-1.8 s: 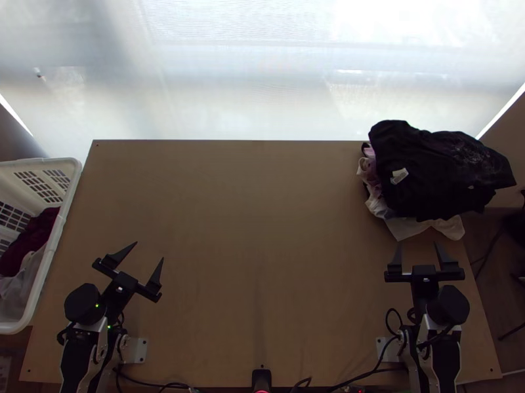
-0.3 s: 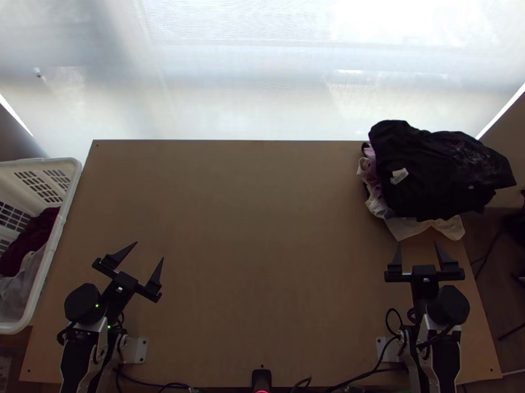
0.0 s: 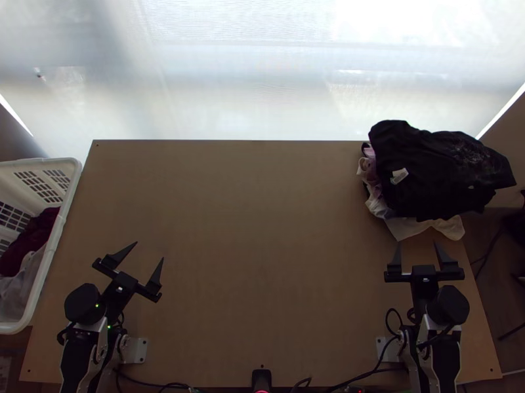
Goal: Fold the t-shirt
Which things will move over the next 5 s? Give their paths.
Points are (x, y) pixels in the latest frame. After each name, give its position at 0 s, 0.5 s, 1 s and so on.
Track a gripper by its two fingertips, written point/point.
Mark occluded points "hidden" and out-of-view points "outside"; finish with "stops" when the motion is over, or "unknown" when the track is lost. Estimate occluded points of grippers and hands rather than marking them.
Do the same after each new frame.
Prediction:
grey t-shirt: (16, 288) (16, 288) (16, 288) (16, 288) (16, 288) (16, 288) (16, 288) (16, 288) (16, 288) (24, 246) (31, 204)
robot's left gripper: (143, 246)/(168, 263) (143, 246)/(168, 264) (145, 246)/(170, 265) (158, 250)/(180, 272) (133, 232)/(162, 248) (20, 217)/(62, 210) outside/(5, 228) (4, 261)/(30, 255) (31, 267)/(52, 263) (51, 261)/(51, 261) (12, 213)/(12, 213)
robot's right gripper: (396, 243)/(433, 240) (394, 243)/(431, 239) (389, 244)/(425, 238) (377, 246)/(411, 237) (385, 235)/(422, 228) (404, 175)/(448, 169) (386, 139)/(429, 129) (361, 138)/(400, 124) (345, 123)/(383, 105) (340, 117)/(379, 98) (330, 117)/(368, 97)

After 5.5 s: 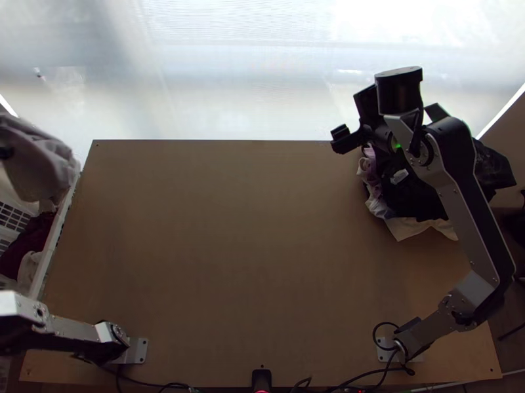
grey t-shirt: (39, 162) (188, 202) (261, 233) (244, 235) (244, 235) (244, 234) (244, 234) (244, 235) (240, 232) (190, 225) (135, 213)
robot's left gripper: (8, 117)/(8, 117) (169, 141)/(169, 141) (236, 188)/(236, 188) (151, 202)/(161, 216) (112, 204)/(135, 228) (153, 224)/(170, 251) (180, 225)/(194, 251) (191, 218)/(204, 242) (188, 225)/(188, 227) (104, 186)/(104, 186) (32, 130)/(33, 130)
robot's right gripper: (336, 130)/(372, 111) (377, 146)/(416, 132) (406, 164)/(448, 153) (381, 177)/(418, 164) (328, 221)/(354, 201) (312, 250)/(333, 228) (306, 267)/(323, 243) (299, 278)/(314, 253) (293, 282)/(306, 257) (299, 264)/(316, 242) (316, 242)/(337, 224)

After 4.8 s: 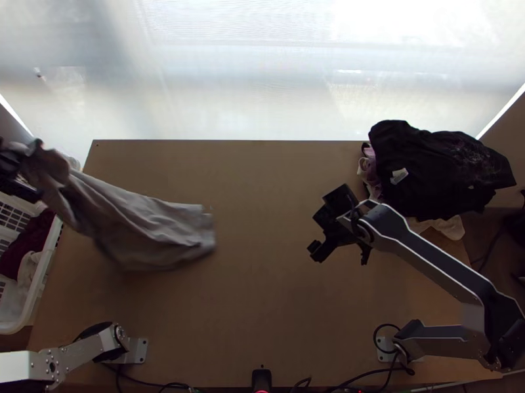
grey t-shirt: (123, 218) (152, 207) (250, 235) (267, 252) (266, 252) (266, 252) (266, 252) (266, 252) (266, 251) (270, 246) (284, 242)
robot's left gripper: (28, 150)/(28, 151) (158, 141)/(158, 141) (316, 218)/(321, 238) (300, 212)/(310, 252) (193, 212)/(207, 239) (164, 217)/(182, 241) (154, 221)/(173, 245) (153, 226)/(172, 250) (164, 234)/(180, 260) (188, 238)/(199, 265) (202, 233)/(211, 261)
robot's right gripper: (309, 250)/(328, 230) (328, 236)/(351, 221) (368, 227)/(396, 220) (370, 230)/(399, 222) (316, 262)/(337, 239) (283, 292)/(295, 263) (273, 281)/(284, 257) (274, 269)/(278, 259) (275, 255)/(275, 255) (301, 218)/(301, 218) (369, 210)/(369, 209)

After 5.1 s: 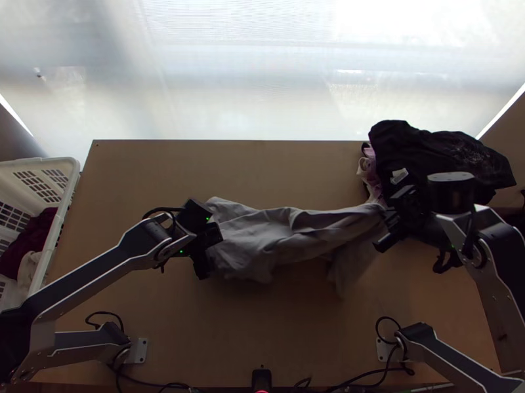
grey t-shirt: (287, 241) (298, 241) (299, 236) (286, 222) (282, 219) (278, 216) stops
robot's left gripper: (205, 233)/(214, 262) (224, 237)/(230, 265) (229, 227)/(230, 231) (182, 162)/(184, 165) (115, 145)/(119, 149) (190, 146)/(192, 148) (204, 140)/(217, 155) (182, 137)/(201, 160) (182, 199)/(191, 226) (189, 218)/(191, 244) (191, 207)/(196, 231)
robot's right gripper: (379, 214)/(380, 214) (394, 213)/(395, 213) (390, 218)/(390, 217) (374, 223)/(374, 222) (374, 227)/(374, 226) (366, 221)/(367, 221) (357, 209)/(361, 207) (357, 215)/(385, 204) (363, 243)/(388, 231) (360, 246)/(385, 235) (361, 246)/(386, 236)

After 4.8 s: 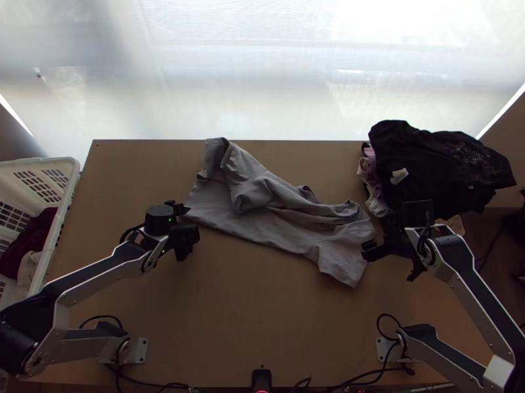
grey t-shirt: (275, 214) (275, 214) (276, 214) (272, 214) (267, 214) (261, 219) (257, 234) (251, 246) (238, 253) (230, 265) (235, 234)
robot's left gripper: (190, 210)/(194, 235) (194, 201)/(200, 225) (196, 202)/(197, 205) (185, 198)/(185, 199) (173, 196)/(173, 196) (148, 195)/(148, 195) (129, 217)/(129, 217) (107, 236)/(107, 236) (59, 195)/(59, 195) outside (84, 125)/(84, 125)
robot's right gripper: (361, 245)/(386, 235) (361, 248)/(387, 238) (357, 253)/(381, 243) (351, 234)/(367, 227) (354, 236)/(354, 236) (372, 239)/(372, 239) (381, 245)/(381, 245) (387, 264)/(387, 264) (426, 248)/(426, 248) (474, 266)/(475, 266) (416, 158)/(416, 158)

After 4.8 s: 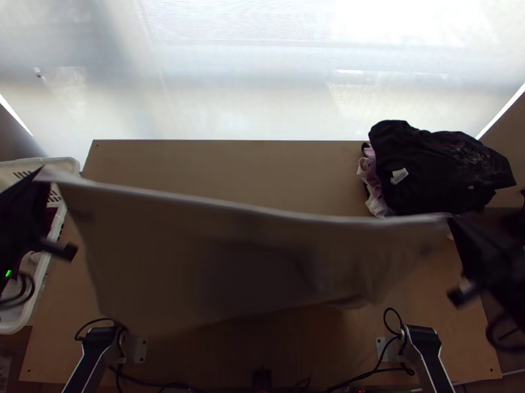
grey t-shirt: (230, 254) (243, 205) (240, 205) (239, 214) (239, 220) stops
robot's left gripper: (57, 159)/(57, 159) (118, 112)/(118, 112) (143, 134)/(143, 134) (147, 160)/(147, 160) (161, 183)/(161, 183) (167, 191)/(168, 193) (157, 173)/(169, 196) (142, 176)/(154, 202) (153, 232)/(155, 262) (163, 259)/(159, 288) (161, 250)/(159, 277)
robot's right gripper: (446, 208)/(446, 208) (366, 129)/(366, 129) (334, 132)/(334, 131) (330, 156)/(330, 156) (328, 187)/(328, 187) (321, 206)/(322, 205) (317, 214)/(336, 200) (316, 224)/(337, 206) (324, 270)/(340, 245) (325, 280)/(340, 254) (322, 281)/(335, 256)

